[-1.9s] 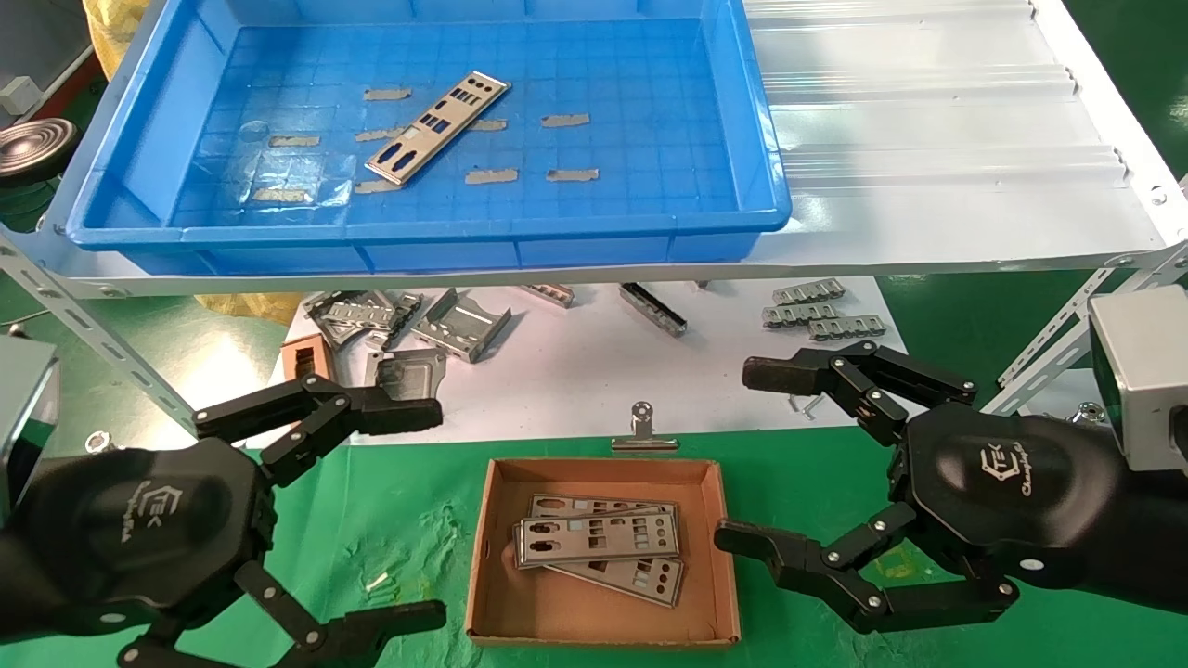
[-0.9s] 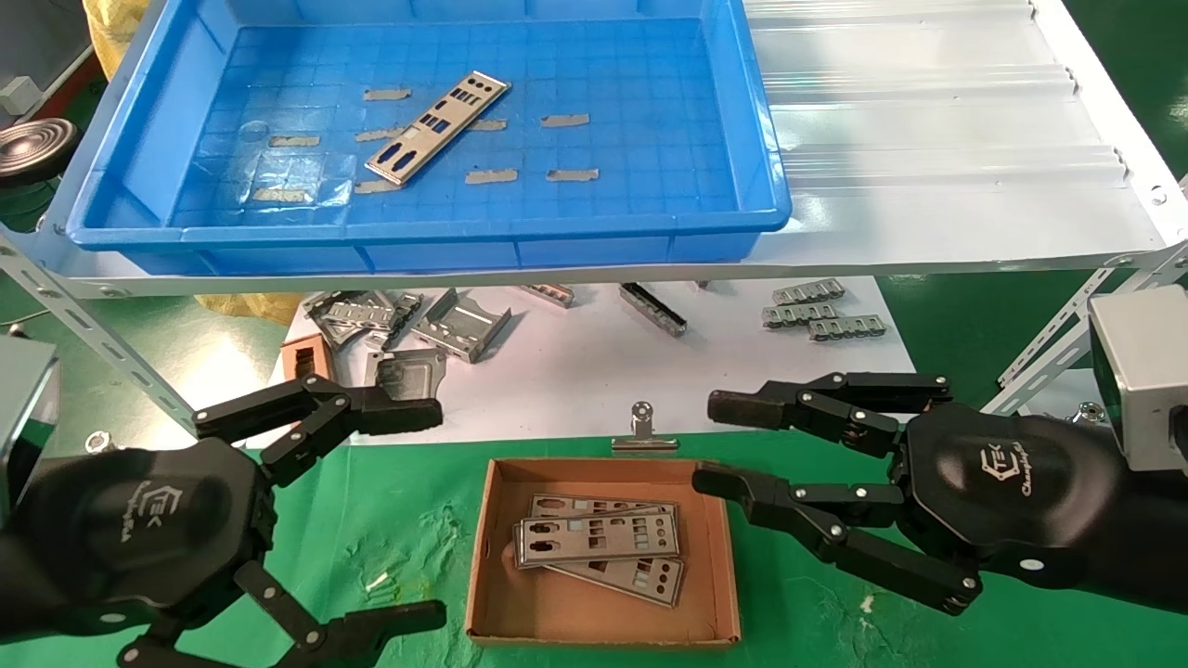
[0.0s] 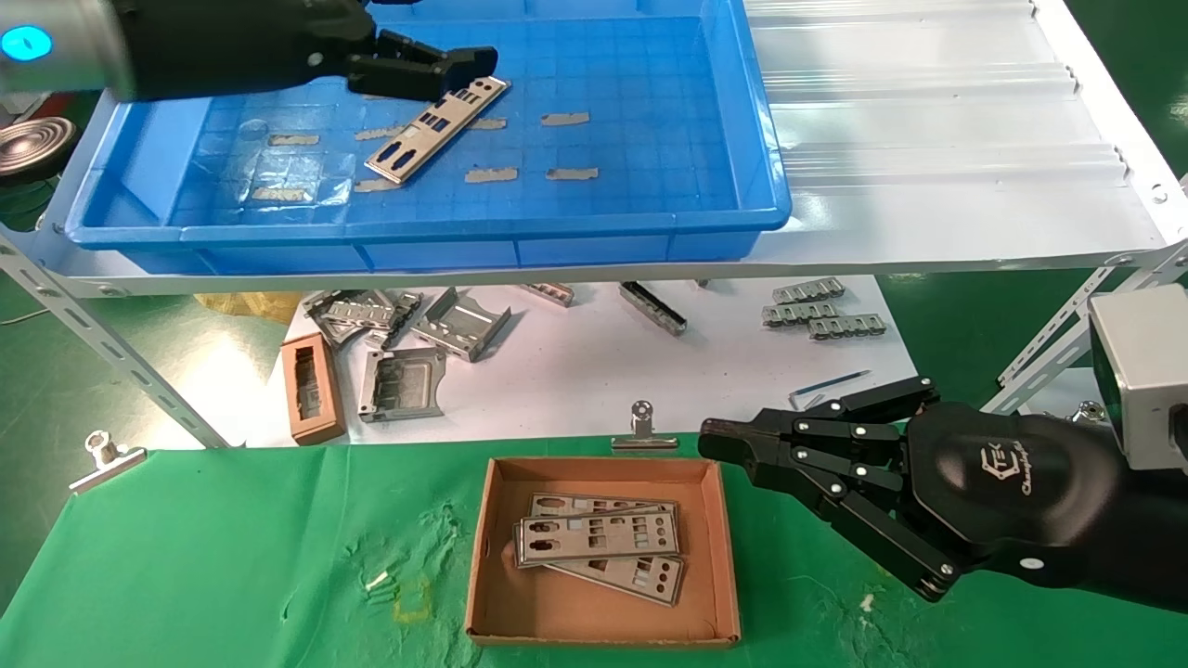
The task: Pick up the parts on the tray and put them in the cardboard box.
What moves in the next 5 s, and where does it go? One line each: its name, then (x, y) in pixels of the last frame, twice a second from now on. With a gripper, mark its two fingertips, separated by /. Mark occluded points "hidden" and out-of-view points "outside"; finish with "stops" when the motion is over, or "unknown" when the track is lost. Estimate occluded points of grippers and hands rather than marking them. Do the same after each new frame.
metal I/O shield plate: (436, 128) (436, 128) (436, 128) (436, 129) (438, 131) (447, 137) (452, 131) (453, 100) (486, 117) (525, 351) (563, 506)
robot's left gripper: (493, 79)/(439, 11) (508, 114)/(453, 66) (502, 133)/(448, 84) (499, 140)/(445, 92) (500, 154)/(452, 112) (499, 157)/(468, 129) (492, 146)/(473, 129) (510, 77)/(491, 57) (540, 91)/(527, 60) (562, 316)/(563, 274) (600, 522)/(606, 489)
robot's right gripper: (701, 438)/(702, 430) (701, 438)/(702, 430) (701, 441)/(703, 427) (702, 464)/(709, 407) (713, 504)/(728, 380) (726, 527)/(742, 367) stops

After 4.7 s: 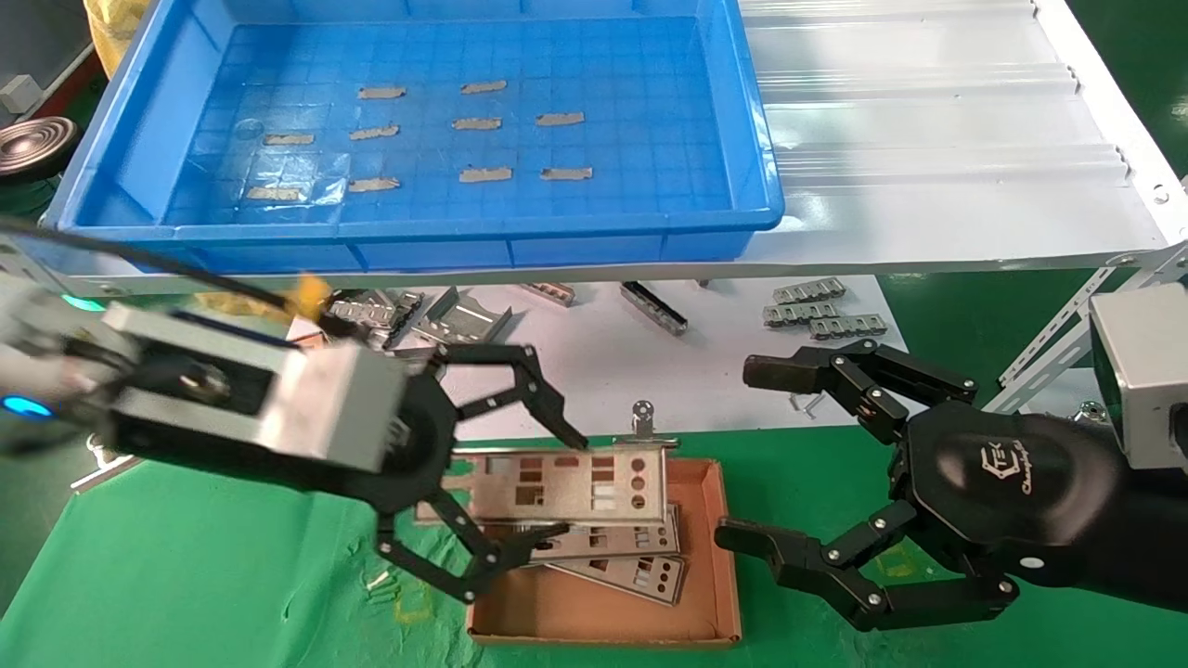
metal I/O shield plate: (540, 488) (579, 518) (598, 534) stops
robot's left gripper: (574, 441)/(580, 402) (611, 541)/(616, 509) (610, 550)/(616, 516) (608, 565)/(612, 501) (603, 579)/(599, 482) (591, 569)/(583, 465) (556, 549)/(546, 439) (508, 544)/(499, 422) (455, 569)/(450, 424) (424, 605)/(425, 439) (427, 600)/(427, 436)

